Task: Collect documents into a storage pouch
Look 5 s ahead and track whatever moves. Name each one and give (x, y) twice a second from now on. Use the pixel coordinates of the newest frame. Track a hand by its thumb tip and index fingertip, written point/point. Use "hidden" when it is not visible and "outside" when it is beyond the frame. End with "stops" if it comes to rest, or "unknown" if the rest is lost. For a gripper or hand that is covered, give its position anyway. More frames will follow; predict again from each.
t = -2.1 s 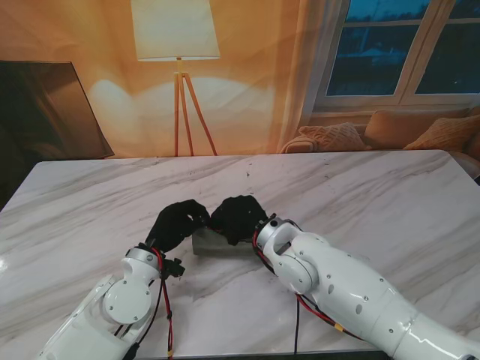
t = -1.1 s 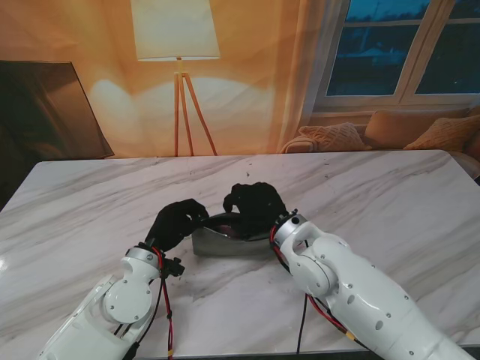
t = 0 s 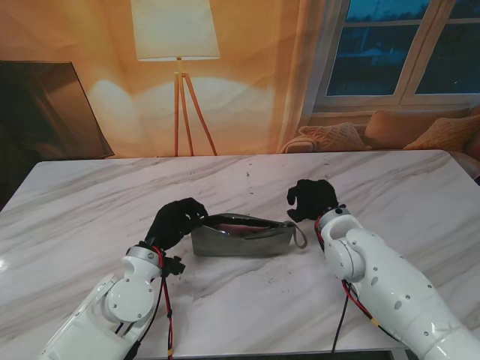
left robot hand: (203, 220)/(207, 216) (202, 220)/(206, 216) (202, 219)/(206, 215) (202, 218)/(206, 214) (202, 218)/(206, 214) (201, 218)/(206, 213) (194, 217)/(201, 205) (186, 208)/(190, 193) (199, 208)/(206, 195) (233, 221)/(239, 206) (255, 232)/(260, 222)
right robot hand: (289, 212)/(291, 202) (295, 224)/(295, 215) (296, 236)/(295, 221) (294, 244)/(293, 223) (287, 247)/(290, 226) (280, 247)/(285, 227) (279, 238)/(284, 222) (282, 234)/(286, 220) (277, 232)/(283, 219) (273, 233)/(280, 219) (272, 234)/(279, 220)

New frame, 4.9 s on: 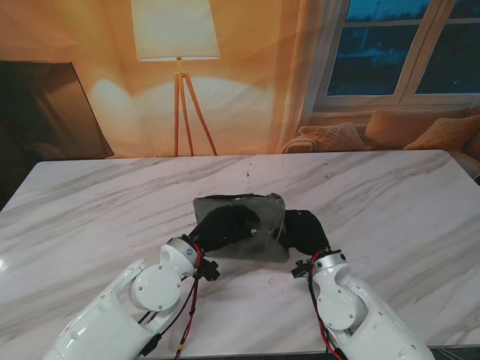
left robot hand: (253, 232)/(259, 221) (264, 232)/(268, 223) (270, 231)/(271, 223) (279, 237)/(277, 224) (275, 232)/(275, 220) (271, 227)/(273, 215) (265, 211)/(267, 201) (248, 199)/(250, 189) (222, 206)/(224, 198) (210, 207)/(211, 200) (203, 204)/(203, 197)
right robot hand: (272, 233)/(279, 220) (271, 236)/(277, 221) (271, 238)/(277, 223) (271, 239)/(277, 223) (269, 239)/(277, 223) (267, 239)/(276, 223) (268, 240)/(276, 223) (270, 242)/(278, 223) stops

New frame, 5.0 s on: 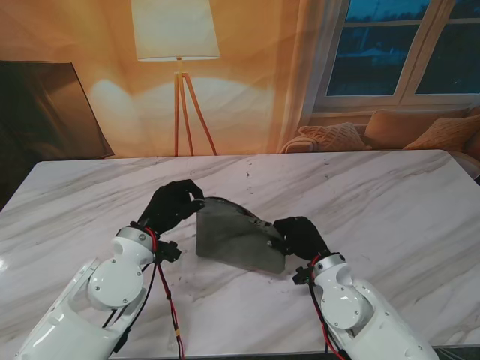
left robot hand: (203, 204)/(203, 197) (213, 202)/(215, 196) (233, 205)/(235, 200) (236, 207)/(238, 201) (237, 207)/(240, 201) (231, 205)/(233, 200) (213, 206)/(214, 200) (194, 209)/(193, 203) (189, 210)/(187, 203) (191, 208)/(189, 201) (189, 206)/(187, 200)
right robot hand: (270, 243)/(275, 224) (270, 244)/(276, 224) (271, 247)/(280, 226) (273, 244)/(277, 221) (273, 239)/(271, 220) (271, 237)/(272, 219) (271, 235)/(271, 220) (270, 234)/(270, 220) (271, 234)/(272, 219) (274, 233)/(276, 216) (277, 229)/(279, 214)

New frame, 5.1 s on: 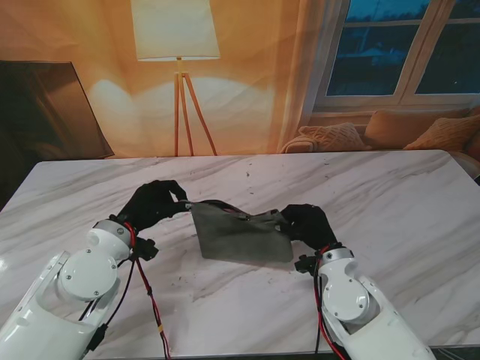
grey zipper pouch: (242, 233) (241, 235) (240, 238) (241, 240) (244, 240) (247, 241) (249, 243) (249, 244) (248, 242) (250, 234) (251, 226)
left robot hand: (188, 205)/(186, 200) (203, 208)/(203, 200) (213, 206)/(214, 199) (217, 205)/(218, 198) (209, 206)/(209, 199) (190, 209)/(190, 202) (165, 209)/(164, 202) (147, 208)/(145, 201) (147, 204)/(145, 199) (156, 201)/(157, 195) (174, 198)/(178, 185)
right robot hand: (277, 228)/(280, 214) (280, 233)/(283, 215) (280, 235)/(276, 220) (278, 232)/(272, 220) (277, 231)/(274, 220) (281, 230)/(279, 220) (284, 231)/(282, 220) (285, 230)/(283, 219) (285, 224)/(283, 214) (284, 213)/(281, 203) (282, 201)/(279, 191)

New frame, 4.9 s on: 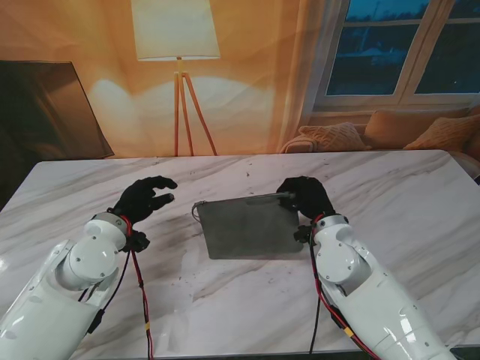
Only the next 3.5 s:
grey zipper pouch: (250, 227) (257, 223) (262, 222) (262, 225) stops
left robot hand: (173, 197)/(176, 186) (181, 199)/(185, 178) (191, 211)/(195, 191) (200, 216)/(201, 196) (205, 221)/(204, 200) (206, 227)/(203, 202) (207, 229)/(206, 204) (208, 231)/(208, 205)
right robot hand: (281, 202)/(277, 192) (287, 196)/(285, 187) (292, 200)/(289, 190) (293, 205)/(291, 184) (292, 211)/(293, 183) (286, 226)/(287, 196) (282, 231)/(281, 200) (279, 234)/(277, 202)

